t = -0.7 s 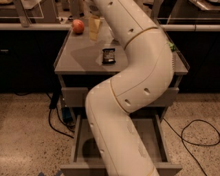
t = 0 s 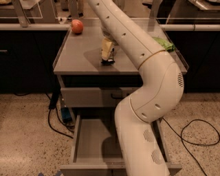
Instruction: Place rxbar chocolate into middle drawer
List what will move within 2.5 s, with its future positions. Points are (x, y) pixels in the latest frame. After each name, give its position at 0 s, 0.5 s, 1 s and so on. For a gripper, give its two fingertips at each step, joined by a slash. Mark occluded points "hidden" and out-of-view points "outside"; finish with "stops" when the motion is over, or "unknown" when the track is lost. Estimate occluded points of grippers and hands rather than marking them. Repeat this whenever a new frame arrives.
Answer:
robot gripper with yellow fingers: (104, 60)/(126, 55) (104, 61)/(125, 56) (100, 62)/(121, 58) (93, 52)/(116, 49) (85, 48)/(109, 45) (86, 46)/(110, 44)

